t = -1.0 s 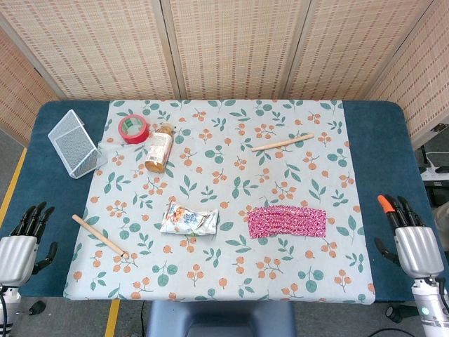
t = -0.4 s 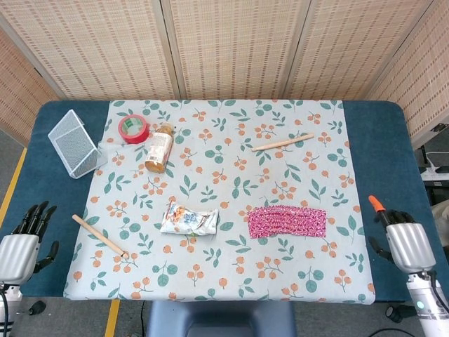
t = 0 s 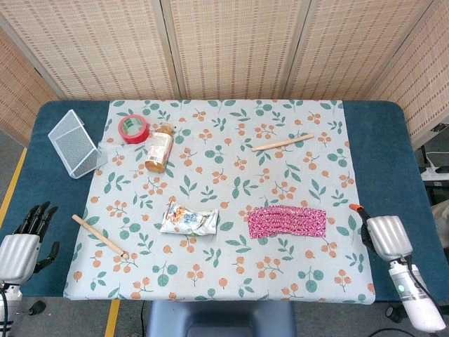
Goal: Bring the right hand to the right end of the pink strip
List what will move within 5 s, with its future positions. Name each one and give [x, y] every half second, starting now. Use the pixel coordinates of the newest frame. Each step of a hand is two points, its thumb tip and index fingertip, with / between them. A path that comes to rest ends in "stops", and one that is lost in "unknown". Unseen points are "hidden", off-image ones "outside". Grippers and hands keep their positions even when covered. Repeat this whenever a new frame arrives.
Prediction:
pink patterned playing card: [316, 223] [316, 223] [316, 223] [316, 223] [321, 220] [337, 215] stops
right robot hand: [363, 227]/[350, 206] [348, 236]/[335, 225] [342, 232]/[326, 225] [336, 234]/[321, 227] [339, 231]/[324, 224] [358, 224]/[346, 217] [359, 220]/[347, 214] [336, 230]/[323, 225] [337, 230]/[323, 226] [332, 227]/[318, 223] [327, 226]/[314, 222]

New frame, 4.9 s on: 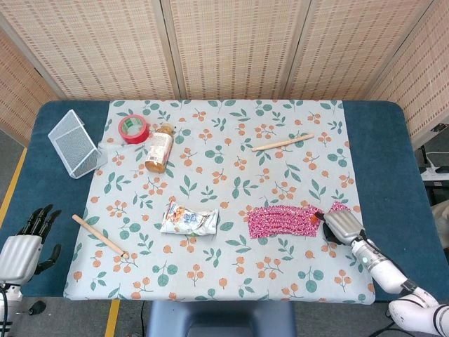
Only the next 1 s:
pink patterned playing card: [312, 220] [319, 224] [332, 233]
right robot hand: [325, 225]/[312, 220] [334, 231]/[321, 226] [346, 240]/[333, 235]

